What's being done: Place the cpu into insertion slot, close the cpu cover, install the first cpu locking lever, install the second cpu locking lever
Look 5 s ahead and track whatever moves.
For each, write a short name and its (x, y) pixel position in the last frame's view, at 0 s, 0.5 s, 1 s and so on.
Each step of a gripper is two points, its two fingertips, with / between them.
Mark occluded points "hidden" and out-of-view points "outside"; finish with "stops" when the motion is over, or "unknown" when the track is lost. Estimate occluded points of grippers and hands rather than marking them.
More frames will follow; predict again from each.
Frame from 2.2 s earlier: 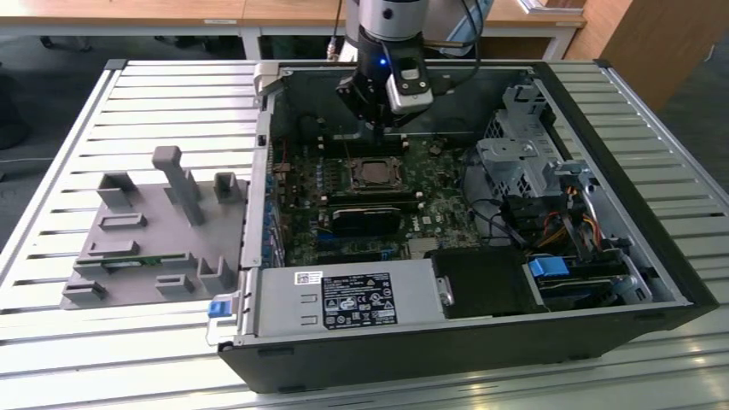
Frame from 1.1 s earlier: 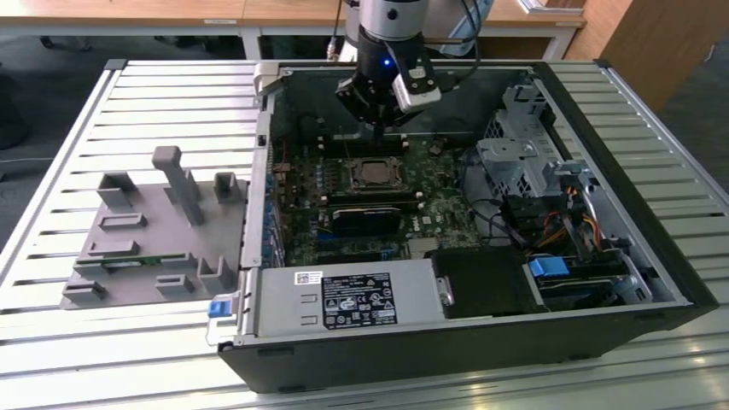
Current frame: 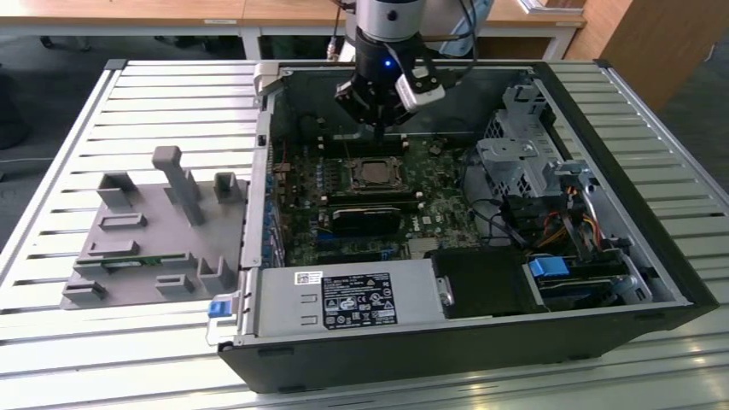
gripper: (377, 146)/(377, 146) (377, 146)/(376, 146) (366, 146)/(366, 146) (356, 147)/(356, 147) (348, 147)/(348, 147) (343, 148)/(343, 148) (341, 147)/(340, 147) (338, 146)/(337, 146) (336, 145)/(336, 145) stops

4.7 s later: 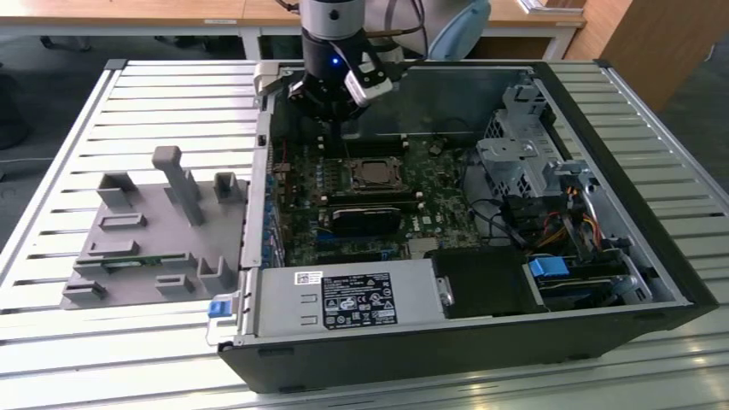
metal CPU locking lever: (347, 149) (352, 149) (357, 150) (362, 150) (367, 150) stops
gripper: (335, 141)/(335, 141) (340, 140)/(340, 140) (350, 140)/(350, 140) (355, 140)/(355, 140) (355, 139)/(355, 139) (356, 139)/(356, 139) (360, 141)/(359, 141) (361, 143)/(360, 143) (364, 145)/(363, 145) stops

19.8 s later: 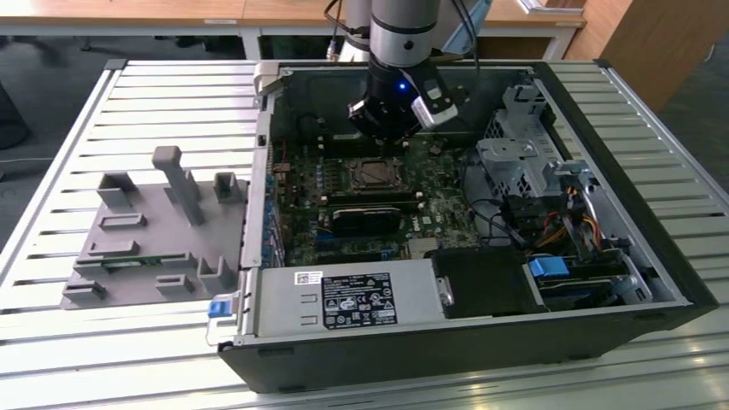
gripper: (385, 157)/(385, 157) (386, 159)/(386, 159) (387, 164)/(387, 164) (387, 167)/(387, 167) (386, 168)/(386, 168) (387, 172)/(387, 172) (388, 176)/(387, 176) (388, 178)/(388, 178) (386, 180)/(386, 180) (381, 180)/(380, 180) (379, 181)/(378, 181)

